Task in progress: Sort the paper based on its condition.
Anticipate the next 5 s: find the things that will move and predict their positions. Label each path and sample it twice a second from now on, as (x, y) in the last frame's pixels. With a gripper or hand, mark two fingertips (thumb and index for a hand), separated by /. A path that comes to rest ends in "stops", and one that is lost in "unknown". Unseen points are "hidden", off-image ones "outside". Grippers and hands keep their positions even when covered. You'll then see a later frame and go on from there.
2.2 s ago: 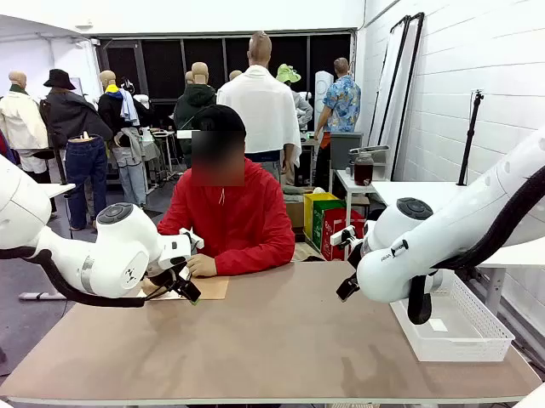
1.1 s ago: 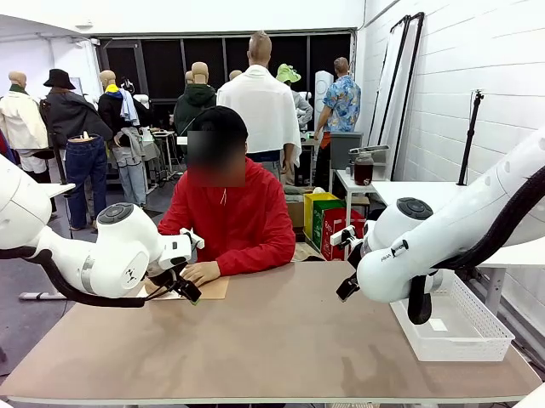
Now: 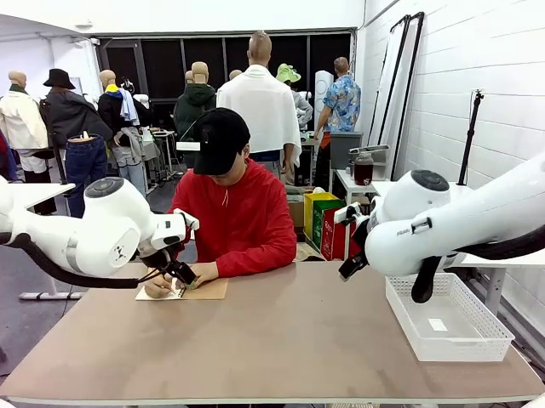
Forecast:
orange pencil: (160, 275) (159, 274) (158, 273) (157, 272) (156, 272) (153, 273) (152, 272) (151, 272) stops
hand on the left: (172, 282)/(170, 290) (172, 282)/(170, 290) (171, 281)/(170, 290) (171, 281)/(169, 290) (169, 281)/(168, 290) (167, 281)/(165, 290) (165, 281)/(163, 290) (163, 281)/(161, 290) (161, 282)/(159, 290) stops
robot's left gripper: (189, 285)/(165, 273) (188, 261)/(162, 249) (186, 249)/(160, 236) stops
robot's right gripper: (367, 262)/(344, 275) (372, 230)/(348, 243) (368, 218)/(345, 231) stops

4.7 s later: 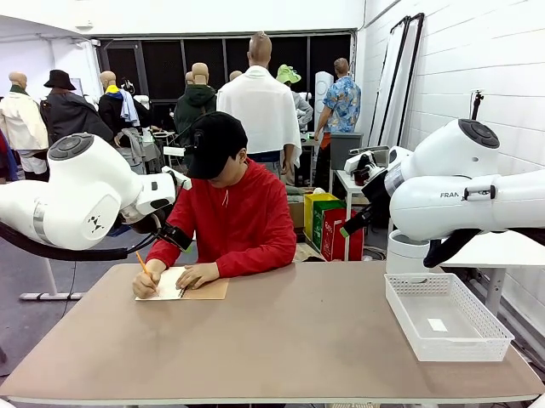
orange pencil: (147, 272) (147, 272) (146, 271) (145, 271) (143, 271) (140, 270) (138, 271) (136, 271) stops
hand on the left: (158, 282)/(156, 290) (158, 282)/(155, 290) (157, 281)/(154, 289) (156, 281)/(152, 289) (154, 281)/(151, 289) (151, 281)/(147, 289) (149, 281)/(146, 289) (146, 281)/(144, 290) (145, 281)/(143, 290) stops

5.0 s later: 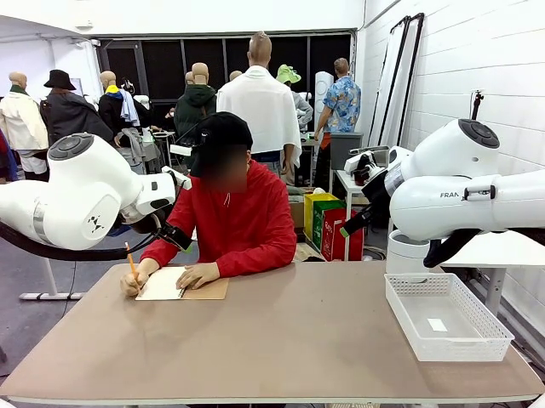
white sheet of notebook paper: (163, 283) (163, 283) (163, 283) (163, 283) (163, 283) (163, 283) (164, 282) (166, 279) (171, 278) (176, 274) (182, 264)
orange pencil: (133, 269) (163, 265) (221, 270) (241, 280) stops
hand on the left: (143, 281)/(139, 289) (158, 269)/(152, 273) (170, 272)/(154, 281) (175, 287)/(155, 292) (177, 289)/(157, 296) (178, 290)/(159, 299) (180, 289)/(167, 299) (181, 288)/(173, 297) (184, 286)/(176, 295) (189, 282)/(180, 290) (204, 265)/(196, 273)
hand on the right: (185, 266)/(176, 286) (188, 256)/(184, 271) (224, 262)/(227, 269) (237, 274)/(244, 275) (238, 277)/(246, 276) (238, 277)/(246, 276) (238, 277)/(245, 276) (217, 266)/(223, 276) (203, 270)/(201, 286) (194, 277)/(186, 295) (196, 279)/(188, 294)

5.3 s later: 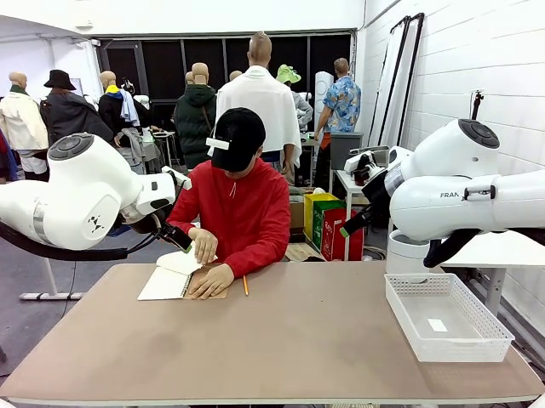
white sheet of notebook paper: (186, 258) (164, 266) (169, 257) (175, 245) (170, 234) (175, 236) (194, 233) (205, 232) (213, 231) (227, 232) (254, 236)
hand on the left: (212, 256)/(205, 263) (187, 261)/(176, 270) (190, 269)/(181, 276) (191, 256)/(185, 263) (183, 235)/(177, 243) (196, 232)/(189, 238) (187, 239)/(183, 248) (180, 244)/(177, 254) (177, 249)/(174, 258) stops
hand on the right: (197, 280)/(189, 294) (197, 280)/(189, 294) (197, 280)/(189, 294) (197, 280)/(189, 294) (197, 280)/(189, 294) (199, 250)/(195, 258) (211, 242)/(214, 246) (219, 241)/(223, 245) (226, 240)/(230, 244) (238, 237)/(240, 242) (265, 229)/(261, 241)

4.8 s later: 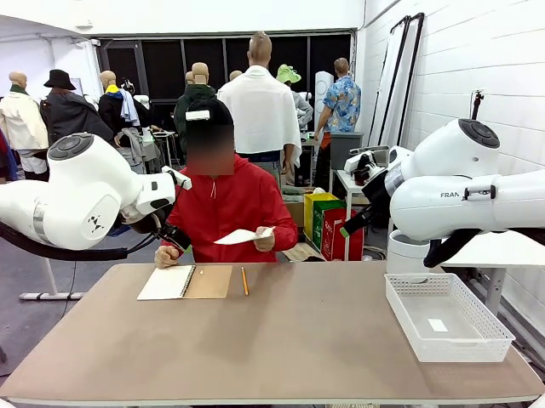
white sheet of notebook paper: (244, 236) (267, 235) (278, 237) (282, 240) (284, 238) stops
hand on the right: (258, 229)/(254, 240) (276, 229)/(272, 242) (284, 231)/(278, 246) (288, 235)/(283, 249) (290, 233)/(284, 247) stops
robot's right gripper: (367, 218)/(344, 231) (367, 218)/(344, 231) (367, 219)/(344, 232) (357, 224)/(331, 222) (350, 238)/(326, 220) (351, 240)/(327, 222) (333, 245)/(314, 219) (325, 247)/(309, 220) (316, 247)/(304, 219) (311, 242)/(304, 225) (307, 239)/(304, 233)

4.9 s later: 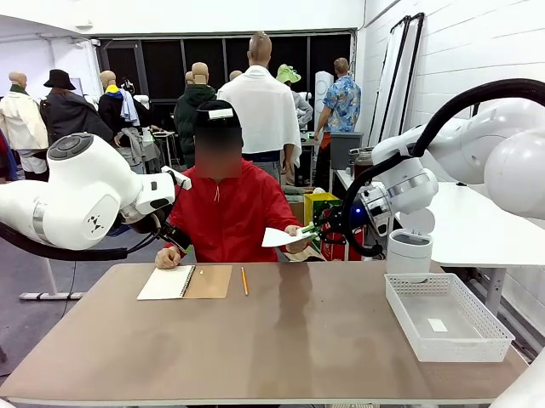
white sheet of notebook paper: (288, 236) (289, 236) (301, 232) (336, 242) (364, 253) (362, 252) (392, 267) (406, 279) (418, 286) (430, 307) (432, 310)
orange pencil: (244, 281) (244, 281) (244, 281) (244, 281) (236, 272) (192, 250) (159, 262) (158, 267) (158, 271) stops
hand on the left: (178, 257)/(175, 264) (178, 257)/(175, 264) (178, 257)/(175, 264) (178, 257)/(175, 264) (181, 255)/(176, 261) (184, 252)/(179, 258) (166, 271)/(160, 274) (173, 275)/(170, 280) (174, 281)/(170, 286) stops
hand on the right: (294, 234)/(288, 246) (290, 232)/(286, 245) (286, 225)/(287, 246) (250, 259)/(263, 269) (232, 263)/(237, 271) (198, 242)/(200, 249) (198, 265)/(198, 273) (193, 266)/(196, 270) (195, 259)/(197, 266) (204, 274)/(206, 281) (210, 269)/(211, 279)
robot's right gripper: (307, 239)/(304, 231) (304, 237)/(304, 236) (312, 225)/(311, 225) (347, 230)/(347, 230) (371, 239)/(371, 239) (371, 239)/(371, 239) (398, 252)/(398, 252) (413, 264)/(413, 264) (433, 277)/(432, 276) (436, 293)/(436, 292) (436, 298)/(435, 297)

